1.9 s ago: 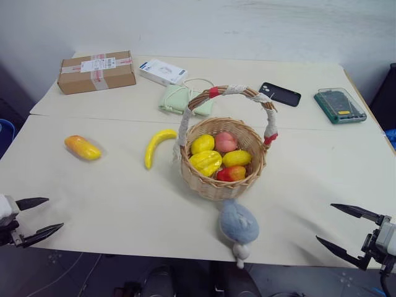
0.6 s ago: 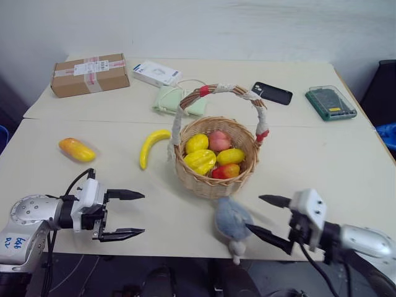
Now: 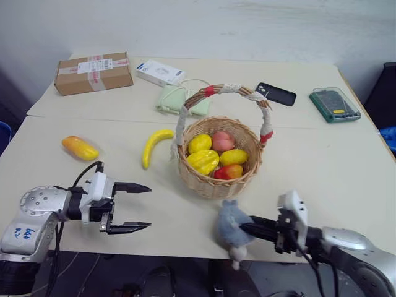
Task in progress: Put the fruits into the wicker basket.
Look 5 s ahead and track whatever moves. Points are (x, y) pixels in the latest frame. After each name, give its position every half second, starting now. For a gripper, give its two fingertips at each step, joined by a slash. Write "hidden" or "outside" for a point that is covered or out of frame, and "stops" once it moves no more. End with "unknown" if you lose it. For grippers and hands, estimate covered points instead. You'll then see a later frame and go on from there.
blue-grey plush toy: (235, 230) (300, 213) (366, 197) hidden (384, 201) (383, 202) (382, 200) (383, 202) (384, 203) (382, 200) (381, 197)
red-yellow mango: (80, 148) (81, 149) (81, 150) (80, 149) (85, 146) (90, 140) (93, 134) (101, 128) (109, 137) (176, 145) (222, 155)
left gripper: (152, 190)/(152, 224) (159, 177)/(162, 211) (167, 164)/(172, 198) (86, 160)/(108, 180) (20, 186)/(50, 184) (43, 161)/(66, 156) (85, 136)/(100, 138) (97, 131)/(111, 133) (101, 142)/(112, 152) (162, 148)/(171, 166) (188, 149)/(196, 174)
right gripper: (245, 217)/(239, 226) (309, 199)/(306, 207) (374, 182)/(374, 188) (322, 167)/(309, 193) (274, 162)/(255, 198) (268, 172)/(250, 207) (274, 187)/(257, 221) (274, 194)/(258, 227) (293, 176)/(271, 207) (301, 143)/(273, 173) (292, 132)/(263, 160)

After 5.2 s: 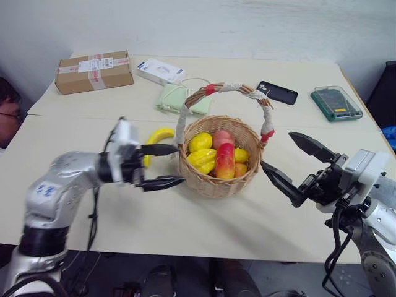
blue-grey plush toy: (381, 197) hidden (388, 201) (387, 200) stops
red-yellow mango: (225, 162) (229, 166) (230, 166) (229, 166) (227, 166) (229, 166) (226, 166) (226, 167) (233, 165) (258, 155) (283, 144)
yellow banana: (154, 142) (159, 141) (161, 140) (141, 128) (122, 116) (156, 117) (200, 133) (224, 145) (234, 145) (265, 135) (296, 126)
wicker basket: (222, 148) (228, 148) (229, 148) (227, 148) (225, 147) (227, 148) (225, 148) (224, 148) (234, 145) (266, 133) (299, 120)
left gripper: (179, 149)/(186, 179) (121, 147)/(133, 166) (111, 134)/(127, 144) (108, 132)/(119, 138) (104, 130)/(111, 132) (130, 124)/(141, 132) (168, 130)/(180, 143) (171, 137)/(183, 158) (112, 149)/(117, 168) (130, 149)/(134, 172) (149, 150)/(152, 175)
right gripper: (288, 133)/(260, 161) (281, 134)/(256, 169) (279, 135)/(256, 171) (286, 144)/(261, 177) (292, 154)/(267, 183) (291, 156)/(266, 182) (291, 157)/(266, 181) (290, 150)/(268, 174) (292, 133)/(281, 158) (316, 129)/(307, 145) (340, 125)/(333, 133)

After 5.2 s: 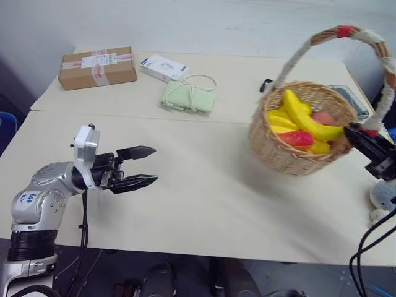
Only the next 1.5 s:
red-yellow mango: (293, 139) (314, 148) stops
yellow banana: (308, 122) (330, 136) (334, 139) (333, 139)
wicker basket: (312, 115) (330, 130) stops
left gripper: (156, 150)/(158, 177) (166, 139)/(168, 165) (145, 145)/(152, 172) (139, 176)/(145, 205)
right gripper: (350, 124)/(343, 128) (363, 137)/(358, 138) (382, 189)/(368, 186) (309, 199)/(297, 226)

